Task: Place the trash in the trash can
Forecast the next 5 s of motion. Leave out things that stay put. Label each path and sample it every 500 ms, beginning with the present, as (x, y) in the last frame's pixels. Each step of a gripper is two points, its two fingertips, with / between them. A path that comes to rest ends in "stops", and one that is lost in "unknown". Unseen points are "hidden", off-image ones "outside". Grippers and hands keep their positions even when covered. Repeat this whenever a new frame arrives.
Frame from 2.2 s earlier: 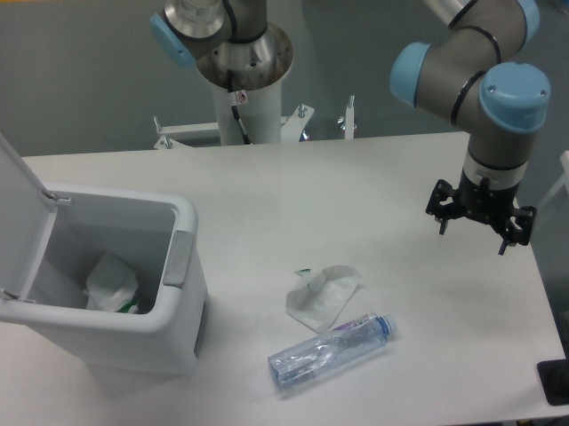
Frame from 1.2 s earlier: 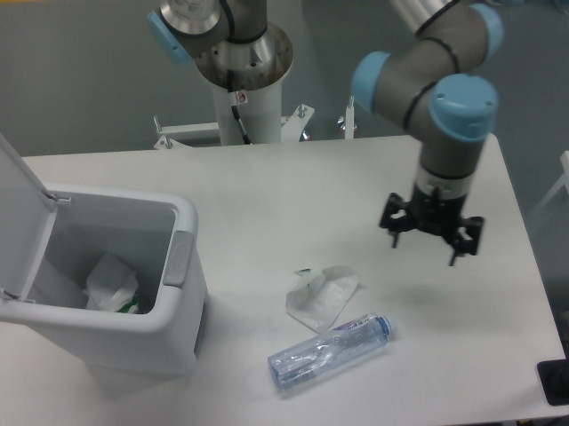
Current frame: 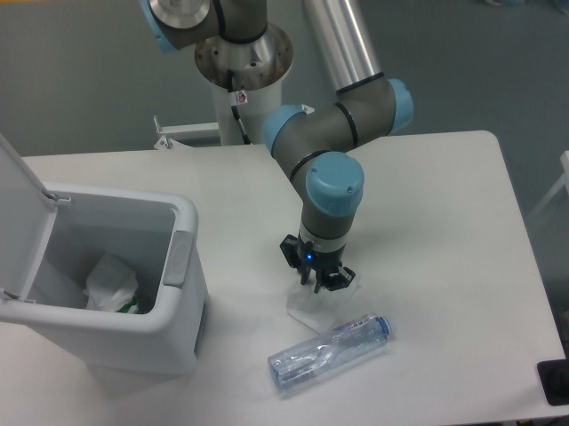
white crumpled plastic wrapper: (321, 299) (326, 299) (303, 279) (282, 268) (223, 257) (151, 263) (124, 279) (131, 289) stops
gripper: (313, 285)/(312, 284) (317, 284)/(317, 284) (298, 256)/(298, 256) (277, 236)/(277, 236) (219, 217)/(219, 217) (141, 234)/(127, 224) (161, 249)/(97, 202) (287, 323)/(222, 286) (340, 356)/(283, 327) (318, 374)/(272, 342) (314, 385)/(273, 350)

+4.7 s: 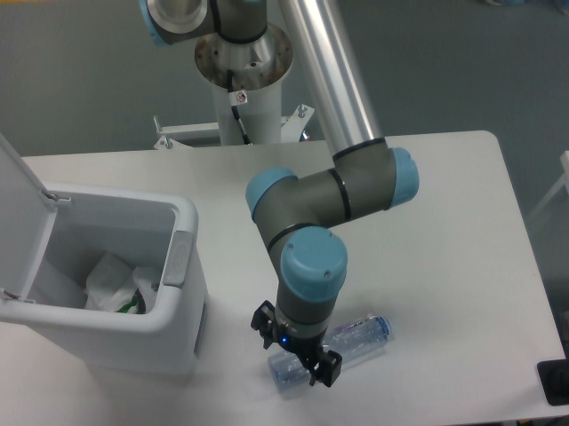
clear plastic bottle: (330, 352) (330, 352) (330, 352) (339, 349) (365, 345) (365, 339) (287, 290) (159, 236) (97, 227) (81, 249) (115, 278)
gripper: (318, 380)/(275, 347) (313, 389)/(273, 353) (303, 397)/(266, 361) (289, 387)/(279, 377) (328, 383)/(320, 378) (361, 370)/(349, 364) (275, 297)/(261, 286) (127, 220)/(115, 205) (29, 213)/(19, 196) (45, 245)/(3, 171) (90, 257)/(41, 180)

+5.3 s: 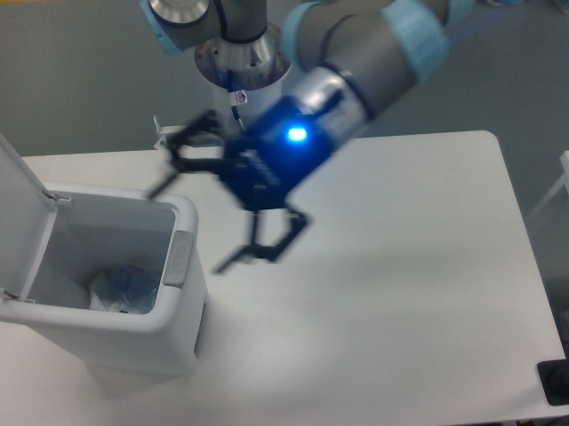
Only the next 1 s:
gripper: (215, 269)/(157, 203) (420, 282)/(349, 255) (474, 260)/(410, 243)

